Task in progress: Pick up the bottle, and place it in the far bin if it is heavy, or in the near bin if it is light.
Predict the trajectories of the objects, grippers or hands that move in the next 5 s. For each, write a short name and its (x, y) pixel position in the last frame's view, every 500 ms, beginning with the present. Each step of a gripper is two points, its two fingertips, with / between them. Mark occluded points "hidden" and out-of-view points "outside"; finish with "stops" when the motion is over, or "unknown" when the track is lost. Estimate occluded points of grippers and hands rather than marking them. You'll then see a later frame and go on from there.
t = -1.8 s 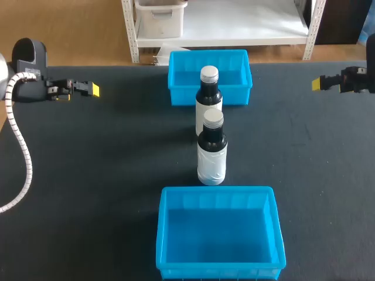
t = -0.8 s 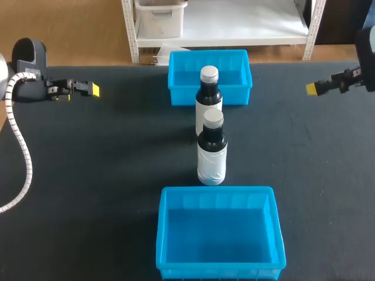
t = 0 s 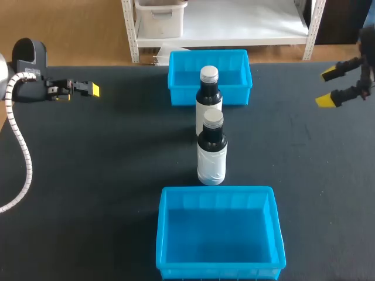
dark bottle with white label: (212, 149) (212, 149) (212, 149) (212, 149) (212, 149) (212, 149) (212, 149) (212, 149) (212, 149) (212, 149) (222, 142)
robot's right gripper: (317, 102)/(322, 79) (287, 111)/(281, 87) (248, 130)/(248, 102) (234, 143)/(234, 115) (218, 145)/(218, 117) (210, 146)/(210, 119) (207, 146)/(206, 119) (206, 142)/(206, 125) (205, 140)/(205, 127) (205, 139)/(205, 126) (216, 130)/(216, 118)

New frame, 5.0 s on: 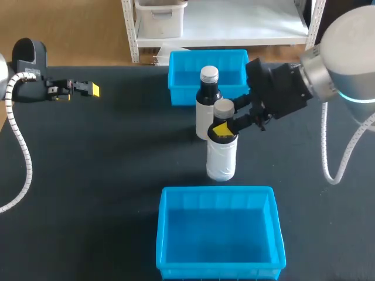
dark bottle with white label: (222, 142) (239, 121) (256, 100) (274, 80) (267, 62) (262, 48) (262, 47) (260, 45) (249, 41) (231, 37) (216, 38)
robot's right gripper: (216, 130)/(216, 118) (240, 117)/(240, 104) (262, 96)/(262, 83) (269, 67)/(269, 54) (267, 44)/(269, 32) (257, 35)/(257, 24) (256, 34)/(256, 24) (256, 35)/(257, 24) (245, 28)/(245, 17) (223, 25)/(223, 14) (209, 27)/(209, 17)

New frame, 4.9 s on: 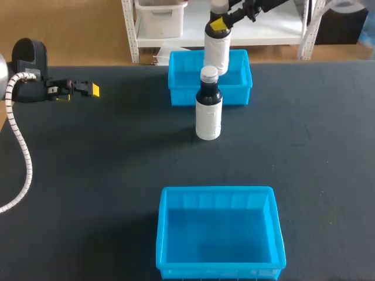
dark bottle with white label: (217, 37) (209, 42) (201, 47) (196, 49) (193, 52) (192, 55) (192, 57) stops
robot's right gripper: (212, 26)/(211, 16) (201, 30)/(201, 20) (195, 35)/(195, 25) (188, 37)/(190, 27) (186, 40)/(188, 30) (184, 43)/(187, 33) (184, 46)/(187, 36) (184, 47)/(187, 38) (184, 48)/(188, 39) (185, 48)/(189, 39) (184, 52)/(191, 34)

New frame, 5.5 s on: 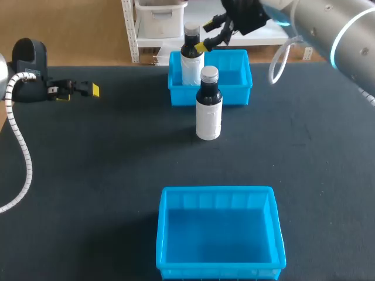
robot's right gripper: (198, 48)/(205, 30) (225, 40)/(230, 23) (245, 44)/(247, 27) (241, 69)/(240, 50) (237, 91)/(241, 70) (232, 94)/(242, 69) (230, 93)/(234, 69) (217, 96)/(220, 73) (209, 96)/(210, 74) (203, 99)/(204, 77) (203, 98)/(203, 79)

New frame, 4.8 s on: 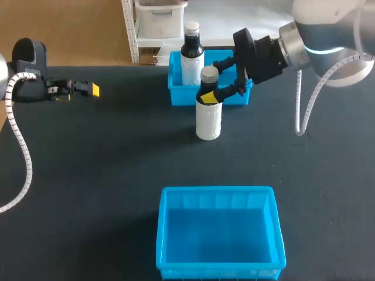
dark bottle with white label: (209, 105) (209, 105) (210, 103) (218, 93) (226, 82) (237, 69) (248, 54) (247, 40) (239, 38) (230, 43) (227, 51)
robot's right gripper: (203, 99)/(203, 77) (203, 96)/(203, 81) (202, 94)/(202, 84) (203, 90)/(203, 79) (215, 70)/(216, 60) (234, 54)/(235, 43) (243, 40)/(245, 29) (243, 25)/(245, 14) (232, 25)/(234, 15) (224, 30)/(225, 21) (221, 38)/(221, 30)

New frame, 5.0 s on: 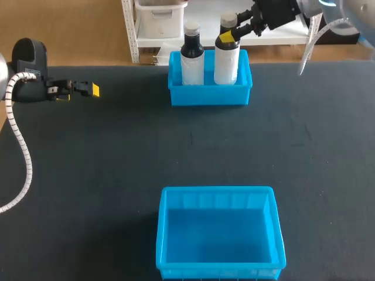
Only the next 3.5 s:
dark bottle with white label: (227, 51) (226, 54) (224, 57) stops
robot's right gripper: (221, 38)/(221, 30) (220, 42)/(221, 33) (218, 44)/(220, 35) (217, 47)/(219, 38) (217, 48)/(219, 39) (219, 51)/(223, 34) (236, 43)/(240, 27) (250, 40)/(254, 26)

